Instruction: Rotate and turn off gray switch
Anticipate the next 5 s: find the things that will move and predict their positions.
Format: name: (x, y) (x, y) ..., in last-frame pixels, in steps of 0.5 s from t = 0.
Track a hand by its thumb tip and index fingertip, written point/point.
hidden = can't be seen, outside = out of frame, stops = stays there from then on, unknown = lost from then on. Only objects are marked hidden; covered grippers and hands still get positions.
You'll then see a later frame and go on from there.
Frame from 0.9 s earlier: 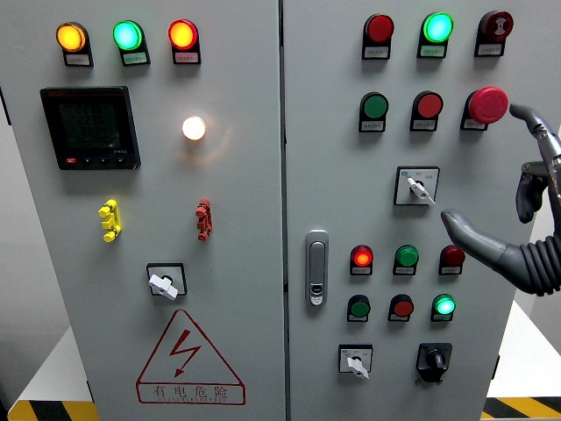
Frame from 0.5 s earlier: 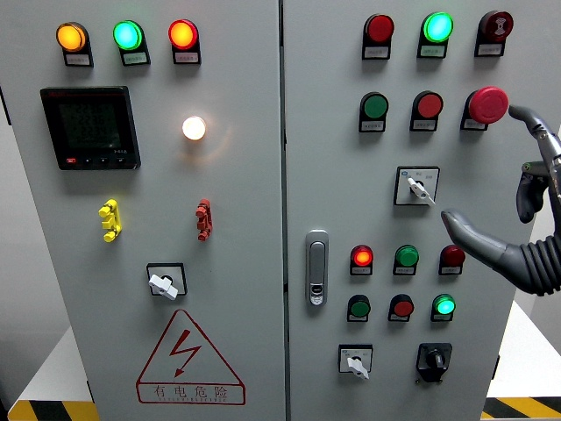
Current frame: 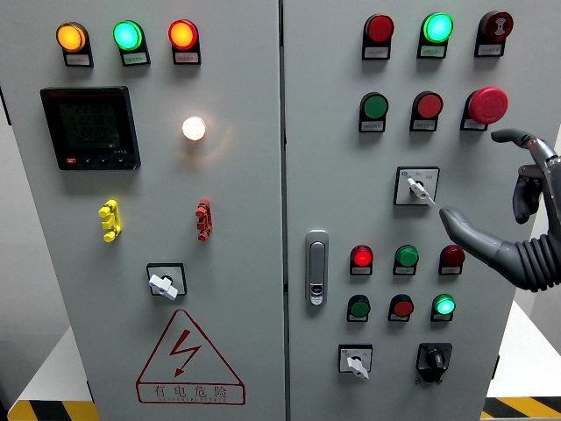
gray robot hand: (443, 212)/(494, 136) (432, 206)/(474, 168) (418, 203)/(455, 187) (406, 203)/(444, 191) (397, 203)/(433, 195) (391, 208)/(427, 197) (399, 198)/(425, 197) (405, 189)/(423, 196) (407, 186)/(422, 195) (408, 185)/(422, 195) (411, 184)/(424, 196)

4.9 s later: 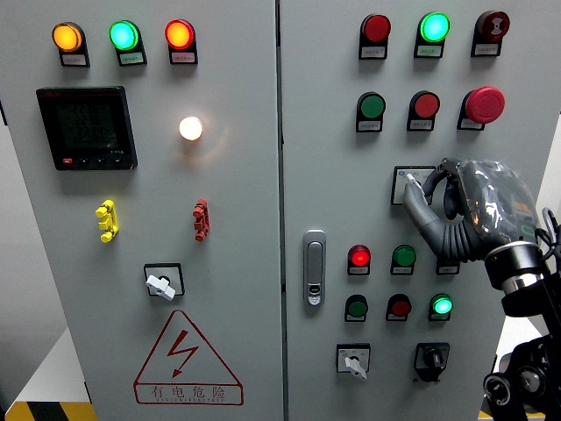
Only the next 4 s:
gray robot hand: (410, 184)/(423, 196) (413, 184)/(425, 198) (418, 183)/(429, 199) (422, 182)/(432, 199) (416, 186)/(428, 193) (435, 201)/(447, 190) (441, 226)/(468, 185) (441, 255)/(495, 168) (442, 273)/(505, 166)

